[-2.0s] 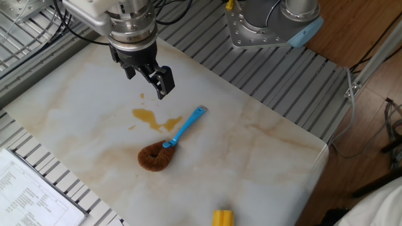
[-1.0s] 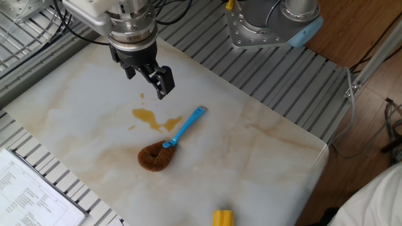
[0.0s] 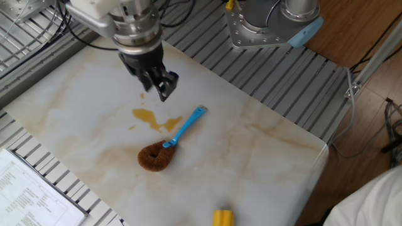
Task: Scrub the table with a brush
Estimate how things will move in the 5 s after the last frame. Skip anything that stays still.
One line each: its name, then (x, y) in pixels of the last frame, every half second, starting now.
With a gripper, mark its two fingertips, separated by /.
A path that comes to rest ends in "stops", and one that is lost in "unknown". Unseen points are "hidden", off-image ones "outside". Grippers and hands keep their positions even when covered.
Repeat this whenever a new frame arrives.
gripper: (161, 96)/(153, 91) (169, 110)/(160, 104) (169, 125)/(154, 115) (166, 129)/(152, 120) (158, 131)/(144, 121) (158, 142)/(147, 132) (163, 144)/(152, 135) (172, 147)/(160, 137) (183, 137)/(168, 126) (187, 134)/(174, 124) (190, 135)/(177, 126)

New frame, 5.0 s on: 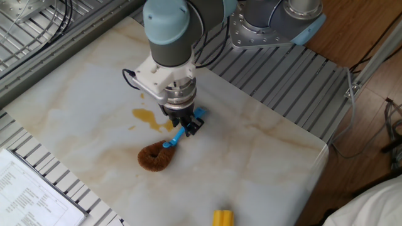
brown scrub brush with blue handle: (170, 141) (170, 141) (166, 135) (167, 132) (167, 117) (163, 103) (161, 92) (163, 84) (163, 81) stops
gripper: (190, 135)/(177, 126) (183, 133)/(180, 131) (181, 125)/(181, 125) (183, 122)/(183, 122) (181, 106)/(180, 106) (177, 97)/(176, 97) (170, 78)/(170, 78) (171, 72)/(170, 72) (173, 59)/(172, 59) (168, 63)/(168, 63) (172, 66)/(171, 66)

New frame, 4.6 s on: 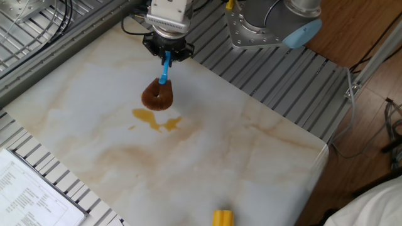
brown scrub brush with blue handle: (162, 79) (166, 80) (168, 83) (167, 90) (165, 96) (161, 97) (165, 102) (172, 103) (160, 102) (148, 95) (153, 92)
gripper: (168, 63)/(167, 63) (173, 66)/(172, 66) (176, 72)/(176, 72) (174, 82)/(174, 82) (175, 81)/(174, 81) (163, 81)/(163, 81) (170, 87)/(170, 87) (185, 88)/(185, 88) (166, 88)/(166, 88) (145, 77)/(145, 77) (156, 79)/(156, 79)

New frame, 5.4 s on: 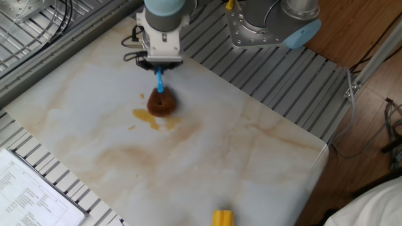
brown scrub brush with blue handle: (161, 89) (151, 74) (150, 80) (149, 86) (151, 90) (157, 91) (155, 91) (143, 90) (131, 89) (134, 90) (150, 88)
gripper: (159, 71)/(158, 71) (150, 56)/(150, 56) (143, 59)/(143, 59) (156, 71)/(155, 71) (141, 72)/(140, 72) (150, 76)/(150, 76) (156, 77)/(155, 77) (136, 69)/(136, 69) (120, 71)/(119, 71) (121, 75)/(121, 75) (144, 74)/(143, 74)

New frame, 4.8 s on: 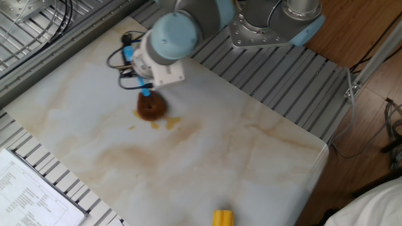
brown scrub brush with blue handle: (144, 89) (159, 87) (159, 91) (160, 95) (161, 99) (165, 100) (153, 89) (135, 81) (130, 83) (143, 88) (144, 90)
gripper: (135, 75)/(135, 75) (152, 72)/(152, 72) (133, 76)/(133, 76) (130, 77)/(130, 77) (155, 84)/(155, 84) (165, 85)/(164, 85) (147, 77)/(146, 77) (126, 63)/(126, 63) (120, 71)/(119, 71) (137, 76)/(137, 77) (136, 77)/(136, 78)

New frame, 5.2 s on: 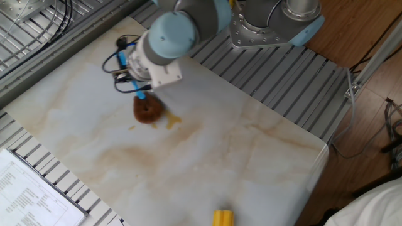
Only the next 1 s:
brown scrub brush with blue handle: (141, 91) (122, 95) (142, 103)
gripper: (131, 79)/(130, 79) (113, 82)/(112, 82) (124, 88)/(124, 88)

